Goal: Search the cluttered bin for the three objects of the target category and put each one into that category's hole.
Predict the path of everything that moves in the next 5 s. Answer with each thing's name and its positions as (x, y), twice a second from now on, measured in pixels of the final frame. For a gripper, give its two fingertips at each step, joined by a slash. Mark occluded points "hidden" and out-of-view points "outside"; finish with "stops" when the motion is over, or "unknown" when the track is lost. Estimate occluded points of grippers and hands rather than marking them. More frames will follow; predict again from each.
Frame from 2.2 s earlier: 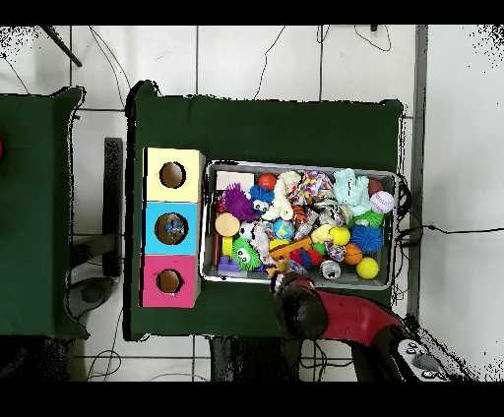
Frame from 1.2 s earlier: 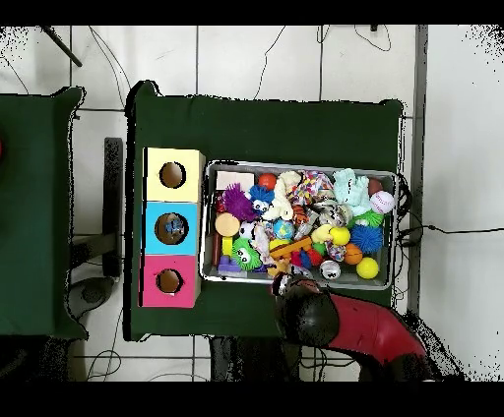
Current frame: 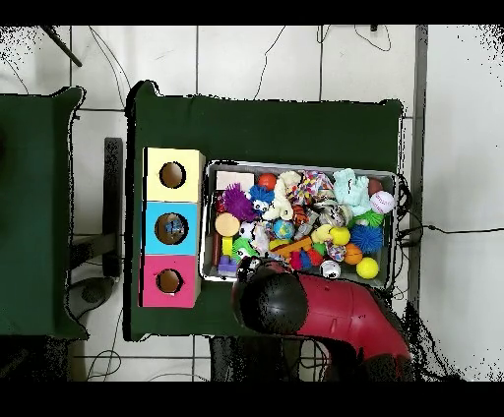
crumpled grey-blue wrapper: (276, 269) (251, 263) (232, 256) (216, 251) (202, 240) (188, 229) (179, 229) (177, 233) (178, 235) stops
robot gripper: (266, 271)/(279, 274) (243, 266)/(255, 268) (223, 260)/(236, 262) (206, 255)/(218, 257) (191, 244)/(203, 245) (176, 234)/(189, 235) (168, 234)/(181, 235) (166, 237)/(179, 238) (166, 239)/(179, 241) (165, 241)/(177, 243) (163, 243)/(176, 244)

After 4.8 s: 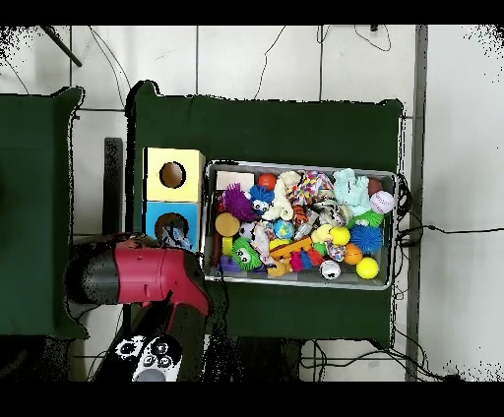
crumpled grey-blue wrapper: (176, 238) (174, 238) (171, 230) (172, 228) (172, 229) hidden (172, 229) stops
robot gripper: (164, 243)/(176, 245) (162, 242)/(174, 243) (156, 233)/(178, 237) (155, 226)/(181, 231) (154, 223)/(180, 227) (164, 217)/(192, 222) (246, 211)/(273, 220) (326, 219)/(350, 232) (341, 234)/(364, 247) (322, 242)/(345, 253) (319, 261)/(343, 272)

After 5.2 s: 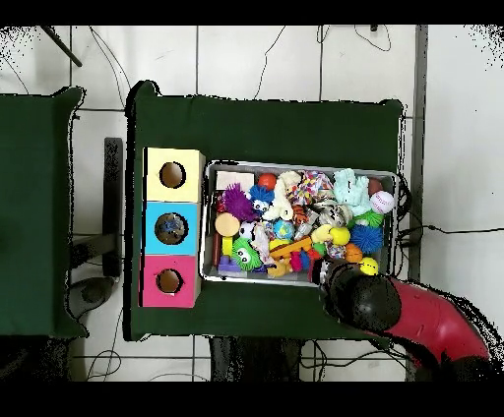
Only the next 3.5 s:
robot gripper: (317, 269)/(342, 280) (303, 282)/(329, 290) (286, 286)/(312, 293) (266, 288)/(293, 294) (248, 290)/(274, 294) (240, 291)/(267, 294) (242, 284)/(269, 287) (243, 277)/(269, 280)

